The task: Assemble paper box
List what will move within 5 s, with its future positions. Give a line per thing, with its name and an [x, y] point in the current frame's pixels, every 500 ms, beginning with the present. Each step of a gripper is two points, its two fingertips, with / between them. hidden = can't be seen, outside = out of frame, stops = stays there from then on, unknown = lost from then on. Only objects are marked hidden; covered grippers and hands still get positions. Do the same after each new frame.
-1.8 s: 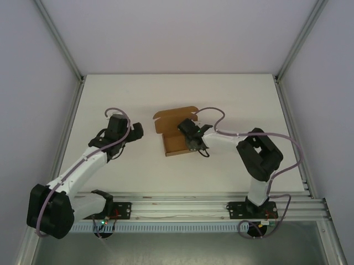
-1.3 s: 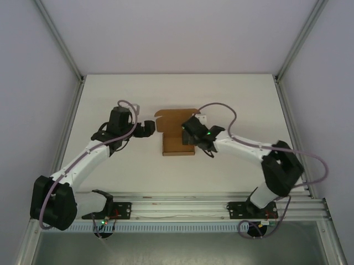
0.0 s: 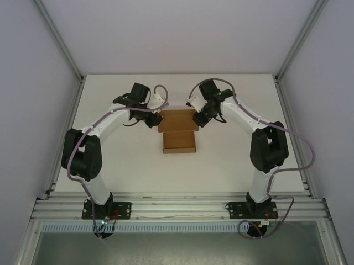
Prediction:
brown cardboard box: [179, 131] [177, 121] [178, 121] [180, 125] [180, 130] [177, 135] [175, 139] [175, 136] [176, 136] [179, 134] [179, 134]
robot's left gripper: [162, 120]/[162, 121] [165, 107]/[165, 108] [166, 110]/[166, 109] [167, 121]/[167, 121] [165, 127]/[171, 127] [147, 129]/[166, 127] [144, 128]/[161, 121] [154, 137]/[165, 132] [158, 139]/[167, 134] [164, 134]/[170, 132] [164, 134]/[166, 133]
robot's right gripper: [192, 121]/[192, 120] [190, 113]/[190, 113] [187, 113]/[187, 113] [190, 120]/[190, 119] [190, 125]/[190, 125] [190, 128]/[190, 128] [186, 131]/[187, 131] [183, 137]/[186, 136] [184, 148]/[198, 142] [190, 139]/[207, 135] [188, 130]/[202, 130]

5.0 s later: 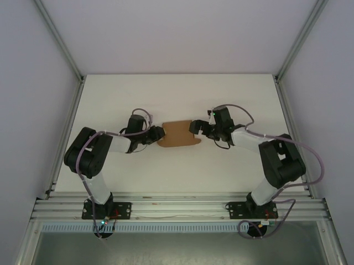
brown cardboard box: [179, 134] [177, 134] [176, 134] [175, 134] [176, 134] [180, 130] [184, 131] [185, 137] [184, 137] [185, 138] [184, 143]
robot's left gripper: [164, 134]/[166, 133] [163, 134]/[165, 134] [162, 133]/[163, 133] [162, 133]/[163, 133] [162, 134]/[164, 133] [157, 119]/[169, 119] [171, 128]/[179, 150] [169, 130]/[174, 150] [170, 134]/[173, 144] [169, 140]/[171, 148] [170, 144]/[171, 152]
robot's right gripper: [188, 130]/[202, 130] [180, 130]/[190, 131] [181, 128]/[188, 130] [184, 130]/[192, 132] [181, 130]/[185, 132] [185, 124]/[189, 126] [189, 127]/[193, 133] [190, 131]/[193, 137] [189, 130]/[194, 138] [199, 119]/[210, 131] [206, 123]/[219, 113]

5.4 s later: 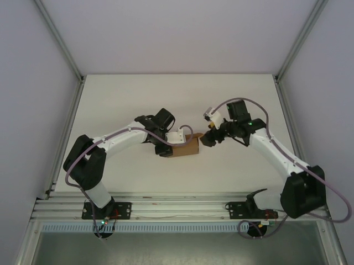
robot's left gripper: [171, 145]/[171, 154] [171, 145]/[171, 154] [170, 145]/[171, 153] [171, 144]/[172, 153] [172, 144]/[173, 152] [172, 144]/[174, 152] [172, 143]/[174, 153] [170, 133]/[177, 151] [162, 137]/[171, 145] [163, 142]/[166, 144] [165, 143]/[165, 143]
robot's right gripper: [199, 138]/[204, 125] [196, 136]/[197, 132] [194, 135]/[194, 135] [194, 133]/[194, 133] [196, 135]/[196, 135] [196, 136]/[197, 136] [196, 137]/[196, 137] stops

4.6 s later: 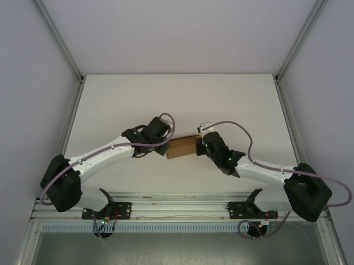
robot's left gripper: [163, 142]/[166, 144] [165, 144]/[166, 144] [165, 144]/[166, 144] [165, 144]/[166, 144] [166, 145]/[166, 145] [166, 144]/[166, 144] [161, 147]/[171, 150] [157, 143]/[176, 148] [157, 148]/[169, 147] [167, 149]/[168, 148] [167, 148]/[168, 148]
robot's right gripper: [195, 137]/[195, 137] [195, 139]/[195, 139] [193, 140]/[193, 140] [193, 140]/[193, 140] [190, 143]/[200, 138] [191, 132]/[202, 129] [193, 138]/[199, 137] [194, 139]/[197, 138] stops

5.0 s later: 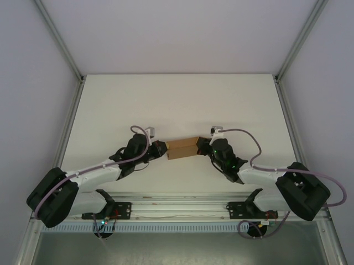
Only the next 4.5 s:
brown cardboard box: [183, 149] [183, 149] [182, 149] hidden hidden hidden hidden [185, 140] stops
robot's left gripper: [167, 148]/[168, 148] [160, 146]/[169, 146] [144, 128]/[164, 128] [120, 135]/[141, 132] [117, 140]/[138, 137] [116, 142]/[137, 139] [116, 144]/[137, 140] [118, 141]/[138, 137] [101, 126]/[121, 120] [97, 129]/[117, 125]
robot's right gripper: [196, 140]/[196, 140] [193, 140]/[199, 139] [181, 139]/[196, 125] [182, 154]/[178, 133] [182, 154]/[178, 142] [181, 142]/[179, 133] [185, 143]/[182, 129] [189, 157]/[187, 137] [213, 117]/[233, 105] [239, 121]/[259, 122]

